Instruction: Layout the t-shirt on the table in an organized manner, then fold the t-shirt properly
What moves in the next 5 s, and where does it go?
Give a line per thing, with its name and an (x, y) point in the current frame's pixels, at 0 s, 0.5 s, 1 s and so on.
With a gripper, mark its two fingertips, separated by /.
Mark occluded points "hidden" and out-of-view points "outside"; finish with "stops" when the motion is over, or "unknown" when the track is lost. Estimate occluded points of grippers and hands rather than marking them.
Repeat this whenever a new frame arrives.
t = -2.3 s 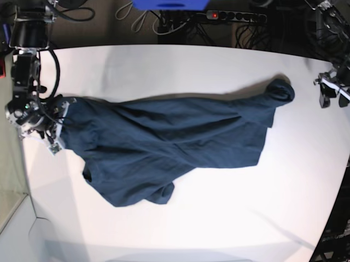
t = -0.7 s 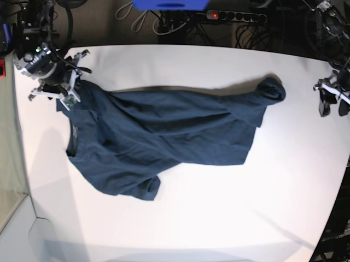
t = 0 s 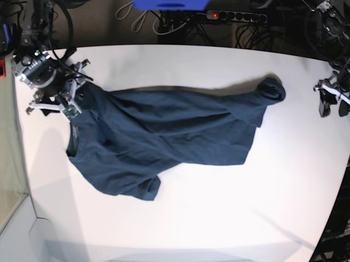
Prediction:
dark blue t-shirt: (153, 133) (153, 133) (153, 133) (143, 135) (130, 138) (118, 140) (115, 139) stops
robot's left gripper: (339, 115)/(322, 115) (339, 115)/(322, 115) (339, 115)/(322, 115) (339, 115)/(322, 115) (339, 115)/(322, 115) (345, 121)/(329, 123) (285, 171)/(267, 167) (208, 184)/(191, 181) (182, 175)/(165, 171) (205, 177)/(186, 175) (194, 167)/(177, 166)
robot's right gripper: (83, 99)/(68, 111) (103, 103)/(89, 117) (98, 101)/(85, 114) (87, 109)/(86, 110) (34, 173)/(33, 173) (31, 126)/(30, 126) (47, 88)/(37, 98) (56, 85)/(43, 95) (56, 84)/(43, 95) (58, 84)/(45, 95) (59, 85)/(46, 95)

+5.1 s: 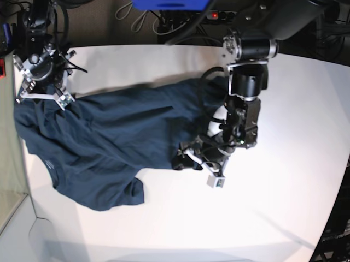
dark blue t-shirt: (115, 139) (115, 140) (115, 140) (115, 140) (115, 140) (113, 138) (115, 128) (116, 124) (116, 122) (116, 120) (114, 119)
robot's left gripper: (190, 166)/(173, 165) (191, 176)/(186, 176) (207, 174)/(203, 172) (208, 176)/(190, 176) (184, 168)/(184, 168) (158, 161)/(158, 161) (150, 58)/(150, 57) (149, 42)/(149, 42) (148, 73)/(144, 39) (155, 149)/(134, 125) (150, 149)/(129, 133)
robot's right gripper: (61, 85)/(48, 96) (61, 85)/(48, 96) (60, 92)/(47, 102) (61, 86)/(48, 96) (60, 87)/(48, 97) (58, 93)/(45, 103) (23, 104)/(10, 113) (31, 108)/(18, 117) (55, 115)/(43, 125) (68, 112)/(55, 121) (116, 108)/(102, 120)

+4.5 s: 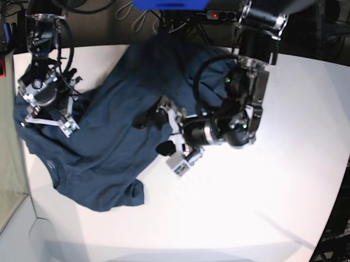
dark blue t-shirt: (116, 120) (114, 119) (112, 118) (109, 116) (108, 116) (107, 116) (106, 115) (106, 115) (106, 115) (118, 125) (134, 137)
robot's left gripper: (155, 149)/(134, 125) (150, 149)/(129, 133) (152, 154)/(130, 139) (193, 175)/(171, 161) (149, 157)/(128, 137) (149, 147)/(129, 129) (176, 165)/(155, 148) (151, 153)/(130, 139) (149, 138)/(129, 125) (137, 131)/(136, 130) (162, 187)/(161, 186)
robot's right gripper: (68, 112)/(55, 121) (116, 108)/(102, 120) (128, 69)/(116, 81) (102, 54)/(91, 66) (102, 58)/(90, 71) (96, 62)/(85, 75) (89, 64)/(78, 77) (88, 67)/(78, 80) (88, 67)/(78, 80) (89, 67)/(78, 80) (80, 74)/(69, 87)

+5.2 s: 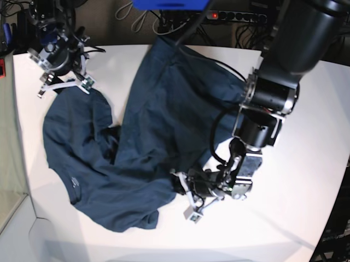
dark blue t-shirt: (140, 142) (140, 142) (140, 142) (140, 142) (141, 141) (142, 141) (143, 137) (145, 137) stops
robot's left gripper: (176, 189)/(175, 188) (171, 181)/(170, 181) (172, 175)/(170, 174) (171, 173)/(170, 172) (172, 169)/(171, 169) (174, 170)/(173, 169) (180, 178)/(179, 178) (187, 184)/(186, 183) (199, 184)/(198, 183) (210, 207)/(199, 201) (179, 154)/(166, 145)
robot's right gripper: (79, 73)/(68, 86) (120, 98)/(105, 109) (152, 94)/(138, 105) (156, 83)/(137, 98) (161, 74)/(144, 88) (171, 75)/(170, 76) (148, 61)/(148, 62) (125, 53)/(125, 54) (136, 42)/(131, 48) (129, 43)/(115, 56) (76, 86)/(60, 95)

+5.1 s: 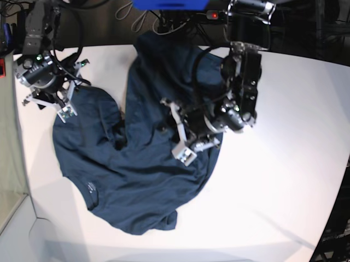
dark blue t-shirt: (145, 139) (151, 142) (155, 143) (158, 144) (161, 144) stops
robot's left gripper: (171, 134)/(160, 124) (202, 104)/(193, 93) (236, 122)/(226, 112) (260, 159)/(249, 150) (219, 116)/(205, 105) (221, 95)/(198, 78) (209, 81)/(189, 59) (211, 74)/(193, 54) (203, 68)/(201, 65) (201, 76)/(201, 76) (231, 82)/(231, 81)
robot's right gripper: (76, 91)/(60, 101) (73, 97)/(57, 107) (93, 99)/(78, 107) (64, 112)/(49, 117) (51, 129)/(34, 134) (59, 119)/(42, 124) (60, 119)/(43, 124) (60, 117)/(44, 122) (60, 117)/(44, 122) (60, 117)/(43, 122) (70, 116)/(53, 122)

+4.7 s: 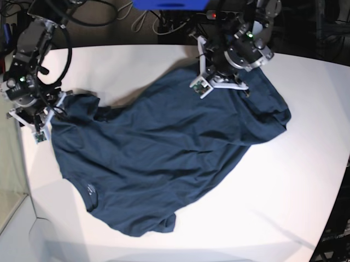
dark blue t-shirt: (162, 145) (162, 145) (161, 145) (161, 145) (161, 148) (165, 167) (159, 178) (108, 172) (104, 184) (176, 196) (189, 192)
robot's left gripper: (202, 76)/(202, 76) (236, 84)/(236, 84) (237, 91)/(237, 91) (237, 90)/(237, 90) (238, 100)/(238, 100) (254, 176)/(254, 176) outside (235, 239)/(234, 238) (230, 178)/(220, 171) (281, 180)/(269, 177) (303, 168)/(277, 165)
robot's right gripper: (60, 118)/(43, 123) (89, 104)/(70, 114) (106, 96)/(86, 106) (121, 88)/(102, 99) (103, 100)/(102, 101) (79, 177)/(77, 178) outside (39, 256)/(37, 257) outside outside outside

